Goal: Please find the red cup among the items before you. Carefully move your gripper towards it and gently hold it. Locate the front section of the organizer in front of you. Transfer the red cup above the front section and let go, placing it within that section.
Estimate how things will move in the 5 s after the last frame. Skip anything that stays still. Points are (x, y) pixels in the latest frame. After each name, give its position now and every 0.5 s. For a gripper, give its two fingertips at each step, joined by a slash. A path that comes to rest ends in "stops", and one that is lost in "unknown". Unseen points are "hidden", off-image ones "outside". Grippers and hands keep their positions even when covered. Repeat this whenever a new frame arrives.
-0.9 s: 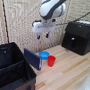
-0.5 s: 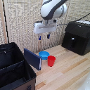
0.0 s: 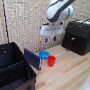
red cup: (51, 61) (51, 61) (51, 61) (51, 61) (52, 61) (53, 61) (53, 59) (55, 50) (54, 43) (49, 40) (41, 40)
gripper: (55, 40)/(48, 41) (59, 44)/(52, 46) (60, 51)/(53, 52) (62, 57)/(55, 59) (61, 60)/(54, 62) (59, 61)/(56, 61) (58, 59)/(58, 59) (59, 50)/(59, 50) (59, 44)/(58, 44) (53, 41)/(53, 41) (45, 41)/(45, 41)

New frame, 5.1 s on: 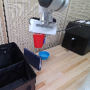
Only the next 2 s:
red cup: (39, 41) (28, 46) (18, 55) (14, 70) (15, 85)
gripper: (44, 42)/(43, 42) (34, 47)/(34, 47) (24, 54)/(23, 54) (18, 66)/(18, 66) (19, 69)/(16, 69)

